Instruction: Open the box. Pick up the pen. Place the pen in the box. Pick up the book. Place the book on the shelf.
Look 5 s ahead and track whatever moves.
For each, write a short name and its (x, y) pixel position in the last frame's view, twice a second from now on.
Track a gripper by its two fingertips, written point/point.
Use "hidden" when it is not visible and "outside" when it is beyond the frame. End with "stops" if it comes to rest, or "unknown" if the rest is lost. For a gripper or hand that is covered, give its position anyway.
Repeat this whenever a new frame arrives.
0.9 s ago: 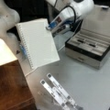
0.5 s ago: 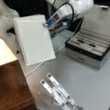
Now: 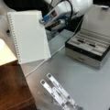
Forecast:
white spiral notebook: (30, 36) (24, 43) (18, 50) (11, 56) (5, 62) (1, 67) (1, 69) (1, 70) stops
gripper: (40, 22)/(39, 22) (36, 27)/(36, 27) (29, 34)/(29, 34) (24, 40)/(23, 40) (17, 46)/(16, 46) (11, 50)/(10, 50) (9, 45)/(7, 46) (15, 40)/(11, 43) (27, 34)/(22, 38) (48, 28)/(44, 31) (58, 32)/(60, 30)

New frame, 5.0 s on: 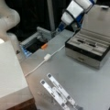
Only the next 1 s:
gripper: (58, 32)/(60, 30) (59, 42)/(66, 34) (58, 43)/(66, 33)

